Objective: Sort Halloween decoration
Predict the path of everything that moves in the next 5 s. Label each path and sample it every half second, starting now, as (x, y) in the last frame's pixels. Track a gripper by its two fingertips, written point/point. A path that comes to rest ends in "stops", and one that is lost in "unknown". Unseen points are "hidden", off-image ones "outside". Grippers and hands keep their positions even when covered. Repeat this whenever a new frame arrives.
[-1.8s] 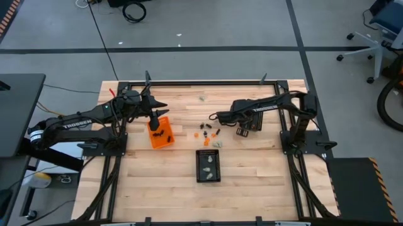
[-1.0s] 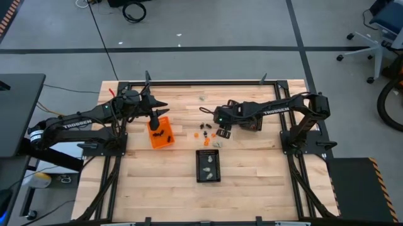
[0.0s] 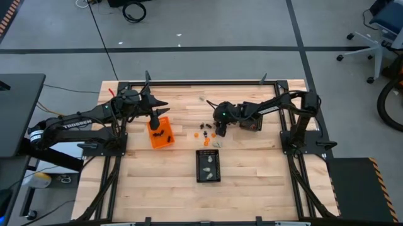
robot's left gripper: (168, 103)/(170, 108) (168, 103)/(170, 109) (168, 103)/(170, 108) (168, 103)/(170, 108) (168, 103)/(170, 108) (168, 103)/(170, 108) (168, 103)/(170, 108) (175, 107)/(176, 112) (190, 110)/(192, 115) (202, 115)/(203, 120) (213, 119)/(214, 124)
robot's right gripper: (214, 124)/(217, 118) (216, 124)/(217, 121) (213, 133)/(213, 129) (211, 157)/(209, 154) (212, 162)/(210, 156) (211, 145)/(211, 138) (216, 135)/(215, 129) (218, 131)/(219, 125) (215, 128)/(216, 122) (216, 124)/(218, 118) (220, 123)/(222, 117)

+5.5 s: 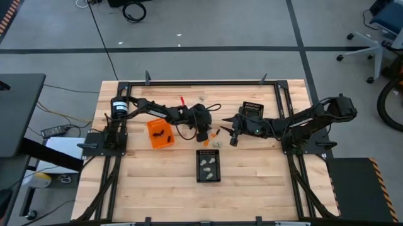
robot's left gripper: (211, 125)/(211, 129) (207, 128)/(207, 129) (200, 125)/(200, 125) (187, 130)/(187, 130) (186, 126)/(186, 127) (196, 122)/(197, 129) (198, 120)/(200, 126) (199, 123)/(201, 128) (200, 126)/(200, 127) (196, 126)/(196, 127) (182, 126)/(182, 127)

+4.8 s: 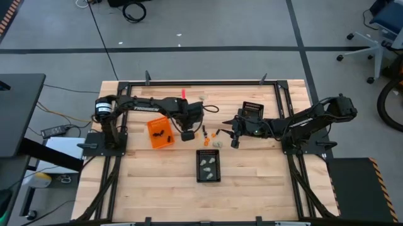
robot's left gripper: (189, 125)/(190, 126) (171, 129)/(171, 130) (165, 130)/(166, 135) (178, 120)/(180, 127) (185, 109)/(187, 116) (199, 96)/(202, 102) (202, 93)/(205, 98) (202, 95)/(205, 100) (204, 98)/(206, 102) (204, 92)/(207, 97) (205, 93)/(209, 99)

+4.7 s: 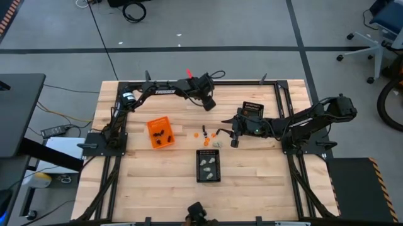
robot's left gripper: (206, 92)/(209, 98) (206, 94)/(211, 100) (207, 96)/(210, 101) (207, 98)/(209, 102) (208, 98)/(209, 101) (208, 99)/(209, 101) (208, 97)/(208, 99) (207, 95)/(207, 98) (204, 97)/(206, 102) (201, 102)/(203, 107) (200, 103)/(200, 106)

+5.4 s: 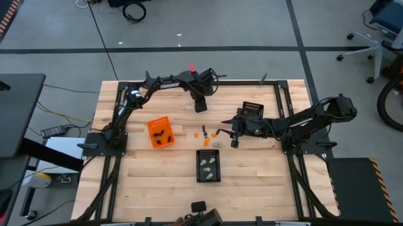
robot's left gripper: (202, 101)/(202, 103) (202, 103)/(202, 105) (205, 134)/(205, 136) (206, 158)/(206, 161) (207, 161)/(205, 166) (204, 157)/(202, 165) (203, 146)/(201, 153) (206, 131)/(204, 138) (202, 128)/(201, 134) (204, 126)/(202, 132) (209, 123)/(207, 130)

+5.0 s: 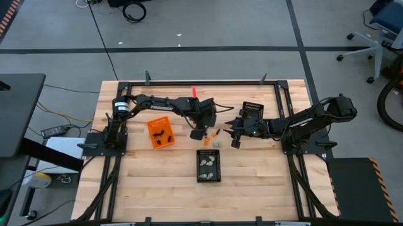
robot's left gripper: (209, 123)/(207, 130) (206, 124)/(204, 130) (204, 126)/(203, 131) (203, 128)/(203, 130) (199, 130)/(199, 130) (176, 131)/(176, 132) (164, 129)/(165, 132) (190, 126)/(191, 134) (196, 128)/(196, 136) (200, 123)/(201, 130) (197, 124)/(198, 131)
robot's right gripper: (223, 129)/(225, 123) (223, 130)/(225, 124) (223, 130)/(225, 124) (223, 130)/(225, 124) (223, 130)/(225, 124) (223, 129)/(224, 123) (223, 129)/(224, 123) (223, 129)/(224, 123) (221, 133)/(223, 127) (218, 133)/(219, 127) (218, 146)/(218, 138)

